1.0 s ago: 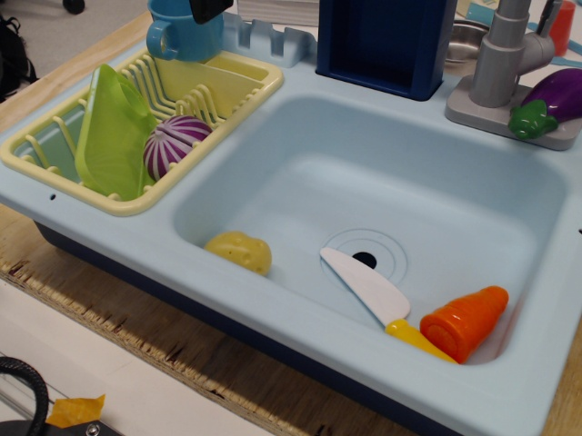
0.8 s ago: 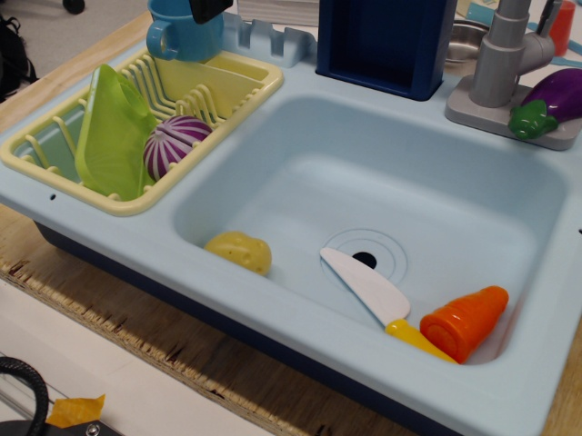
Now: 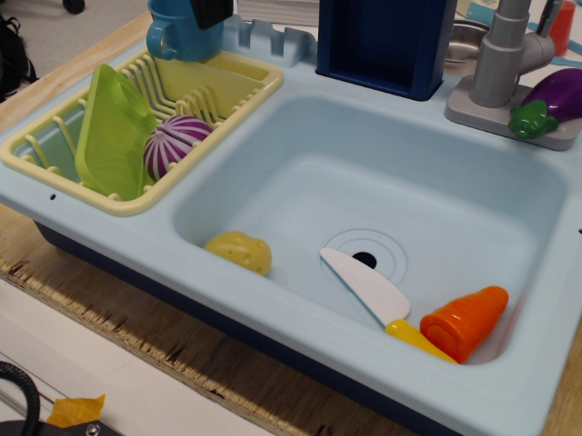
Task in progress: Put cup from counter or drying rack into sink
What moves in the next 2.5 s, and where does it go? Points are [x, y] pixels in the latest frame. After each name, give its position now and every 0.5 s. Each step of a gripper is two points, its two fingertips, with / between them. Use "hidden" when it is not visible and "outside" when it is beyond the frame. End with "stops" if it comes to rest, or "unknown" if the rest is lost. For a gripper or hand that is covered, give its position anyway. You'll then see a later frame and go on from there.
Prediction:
blue plastic cup: [185, 25] [185, 25] [173, 27] [217, 33] [314, 139] [403, 243]
black robot gripper: [206, 27]/[176, 0] [209, 41]/[179, 11] [195, 60]/[180, 44] [249, 70]/[233, 54] [304, 134]/[274, 112] [348, 197]/[304, 167]

